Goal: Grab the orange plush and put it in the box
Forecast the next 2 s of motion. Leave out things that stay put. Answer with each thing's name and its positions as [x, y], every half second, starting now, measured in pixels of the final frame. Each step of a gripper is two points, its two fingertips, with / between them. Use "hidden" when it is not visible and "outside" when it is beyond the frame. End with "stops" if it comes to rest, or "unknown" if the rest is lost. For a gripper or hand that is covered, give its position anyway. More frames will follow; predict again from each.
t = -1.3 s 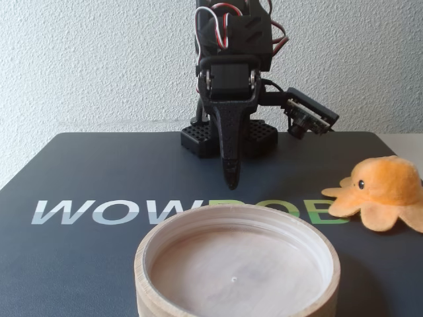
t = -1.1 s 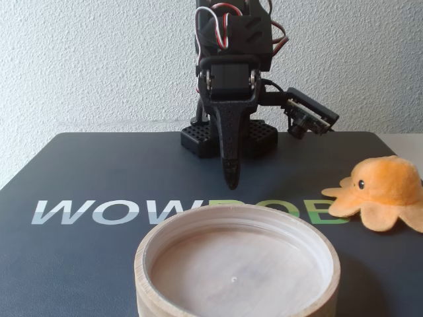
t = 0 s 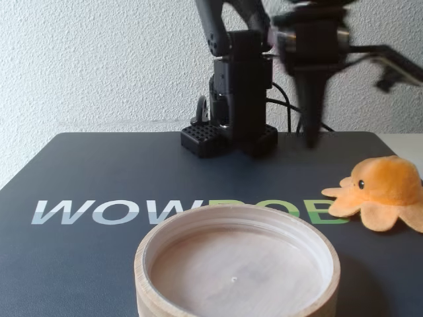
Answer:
orange octopus plush: [383, 193] [384, 193] [358, 176] [249, 222] [222, 260]
black robot gripper: [311, 149]/[309, 143] [373, 177]/[378, 165] [348, 162]/[346, 165] [244, 131]/[249, 158] [240, 136]/[241, 146]

